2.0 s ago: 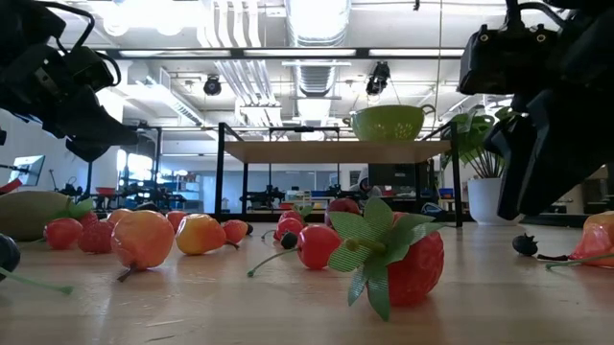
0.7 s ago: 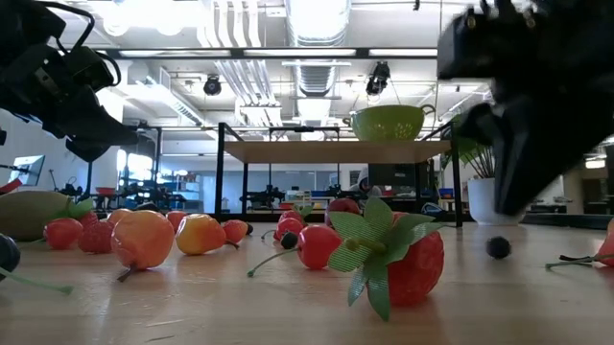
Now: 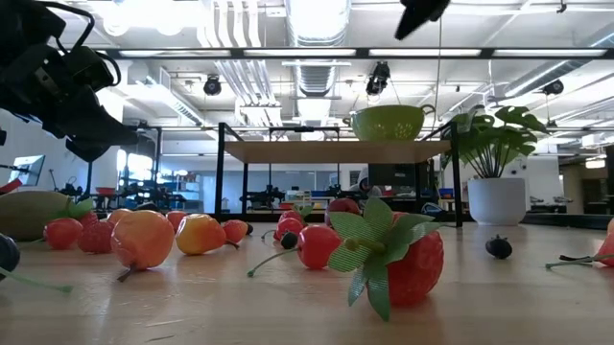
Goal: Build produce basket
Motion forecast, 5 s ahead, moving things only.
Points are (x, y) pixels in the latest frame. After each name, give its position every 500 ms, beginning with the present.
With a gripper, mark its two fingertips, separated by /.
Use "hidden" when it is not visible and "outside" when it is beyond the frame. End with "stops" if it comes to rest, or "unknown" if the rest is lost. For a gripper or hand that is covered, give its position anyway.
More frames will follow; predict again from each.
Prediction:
dark blueberry: (498, 247) (498, 247) (498, 247) (498, 247) (498, 247) (498, 247) (499, 247) (465, 191) (430, 134) (396, 78) hidden
robot's right gripper: (399, 37)/(399, 38) (454, 18)/(454, 18) (499, 77)/(487, 83) (507, 158)/(460, 164) (505, 210)/(457, 204) (517, 259)/(476, 247) (511, 266)/(487, 259) (502, 259)/(490, 256) (464, 158)/(457, 158) (395, 79)/(394, 80) (386, 98)/(388, 99)

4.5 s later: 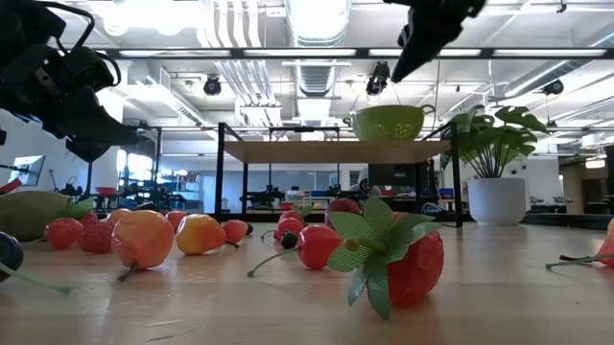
robot's right gripper: (395, 79)/(394, 80) (386, 98)/(388, 99) (389, 116)/(391, 117) (389, 113)/(394, 115) (389, 106)/(399, 109) (388, 104)/(399, 113) (380, 80)/(387, 88) outside/(360, 8) outside outside outside

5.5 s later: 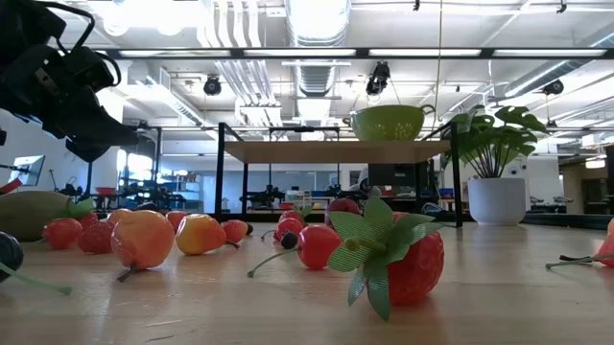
dark cherry with green stem: (612, 256) (612, 256) (612, 256) (612, 256) (612, 255) (612, 254) (600, 236) (474, 154) (409, 109) (385, 88) (388, 91)
robot's right gripper: outside outside outside/(586, 97) outside/(612, 194) outside outside outside/(601, 246) (471, 161)/(455, 156) (400, 90)/(397, 89) (380, 75)/(384, 75) (383, 100)/(388, 100)

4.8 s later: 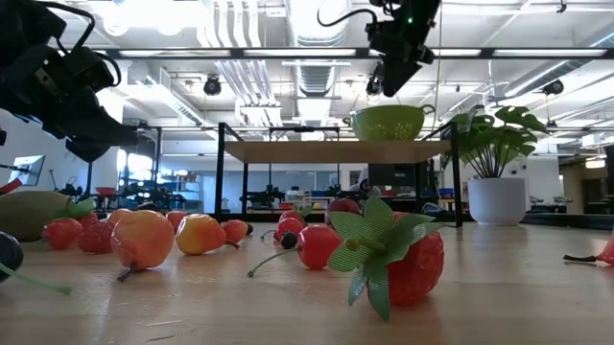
orange-red pear with brown stem: (612, 247) (612, 247) (612, 247) (612, 247) (612, 247) (612, 247) (612, 247) (612, 247) (612, 249) (611, 223) (529, 165)
robot's right gripper: (385, 95)/(390, 95) (382, 105)/(389, 106) (392, 89)/(395, 95) (456, 85)/(455, 89) (551, 66)/(537, 80) outside outside/(609, 175) outside outside outside (502, 151)/(488, 150)

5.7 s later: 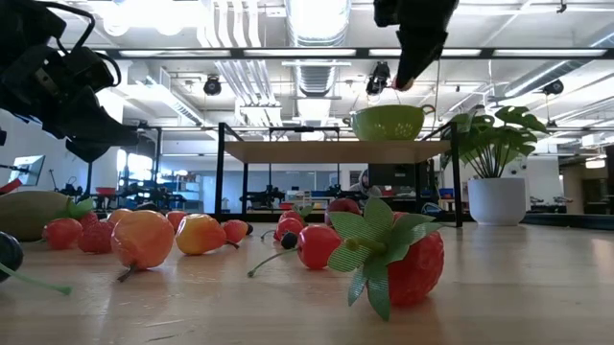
robot's right gripper: (398, 88)/(400, 90) (385, 99)/(390, 101) (387, 108)/(392, 109) (371, 82)/(375, 95) (330, 16)/(327, 29) outside outside outside (252, 9)/(253, 17) (251, 6)/(254, 21) (327, 101)/(327, 106)

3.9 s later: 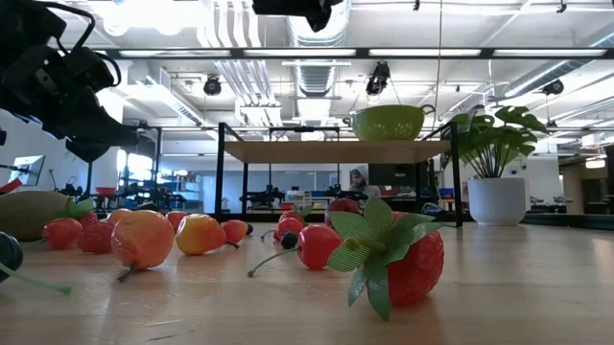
dark red plum: (342, 216) (342, 216) (342, 216) (342, 216) (343, 216) (344, 216) (344, 216) (339, 150) (357, 44) (380, 54) (391, 103)
robot's right gripper: (256, 0)/(257, 8) (250, 3)/(252, 17) (311, 81)/(311, 89) (343, 144)/(344, 146) (327, 170)/(333, 172) (334, 216)/(341, 212) (339, 234)/(344, 228) (329, 160)/(334, 163) (345, 44)/(349, 57) (367, 56)/(375, 64) (381, 108)/(392, 112)

